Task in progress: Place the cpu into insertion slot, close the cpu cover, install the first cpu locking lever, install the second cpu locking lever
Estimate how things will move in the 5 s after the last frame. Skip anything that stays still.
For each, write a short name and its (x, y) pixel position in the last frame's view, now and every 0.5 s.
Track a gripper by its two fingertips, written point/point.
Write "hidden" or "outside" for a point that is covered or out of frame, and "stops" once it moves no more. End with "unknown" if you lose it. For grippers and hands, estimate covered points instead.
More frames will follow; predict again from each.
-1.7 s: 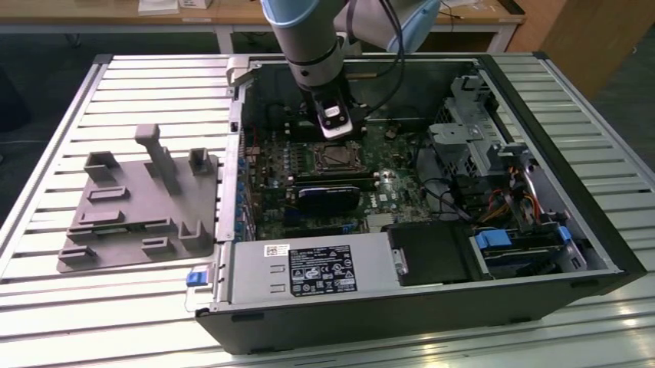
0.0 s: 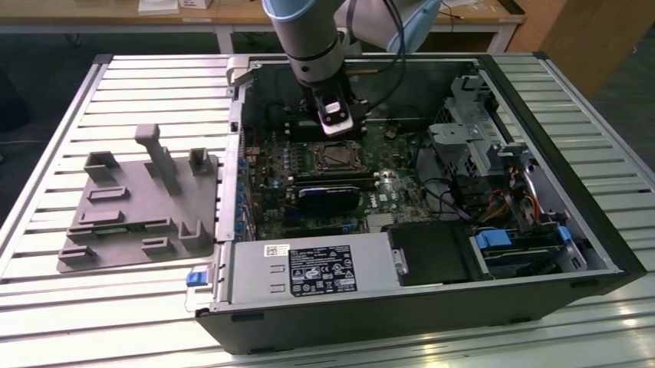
gripper: (342, 140)/(342, 140) (343, 137)/(343, 137) (343, 135)/(343, 135) (343, 135)/(343, 135) (341, 138)/(341, 138) (340, 141)/(340, 141) (339, 146)/(339, 146) (335, 149)/(334, 149) stops

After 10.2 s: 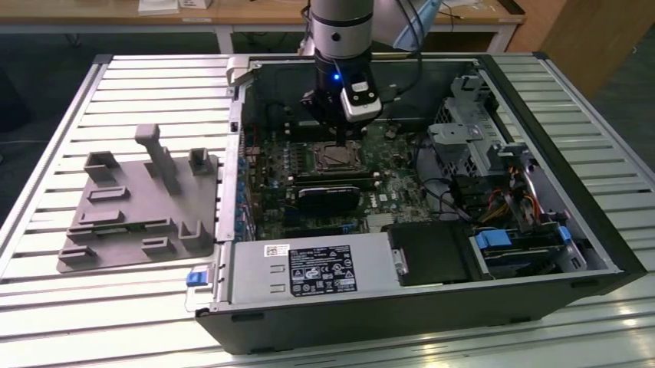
gripper: (342, 147)/(342, 147) (342, 147)/(342, 147) (342, 147)/(342, 147) (342, 148)/(342, 148) (343, 152)/(343, 152) (343, 155)/(343, 155) (344, 159)/(344, 159) (342, 162)/(342, 162) (340, 164)/(340, 164) stops

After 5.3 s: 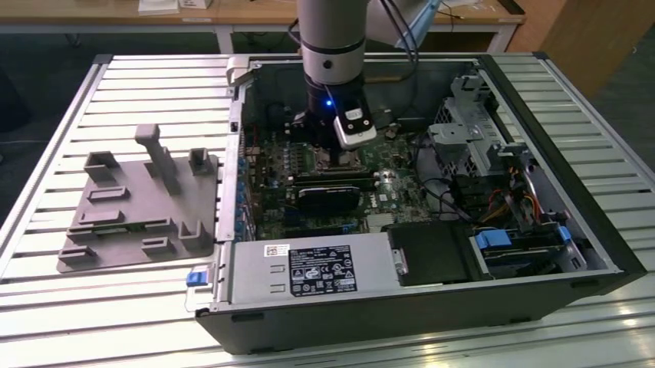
gripper: (336, 166)/(336, 166) (332, 166)/(332, 166) (330, 166)/(330, 166) (329, 168)/(329, 168) (328, 170)/(328, 170) (326, 171)/(326, 171) (324, 172)/(323, 172) (322, 173)/(322, 173) stops

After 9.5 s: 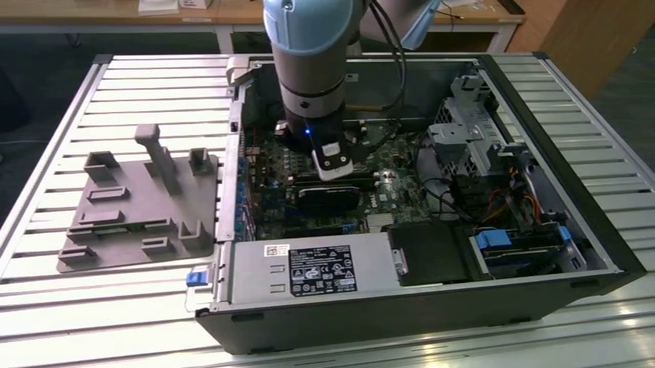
gripper: (319, 166)/(319, 166) (326, 167)/(326, 167) (334, 168)/(334, 168) (338, 165)/(338, 165) (339, 161)/(339, 161) (340, 158)/(340, 158) (340, 156)/(340, 156) (340, 155)/(340, 155) (340, 154)/(340, 154) (340, 150)/(340, 150) (340, 148)/(340, 148)

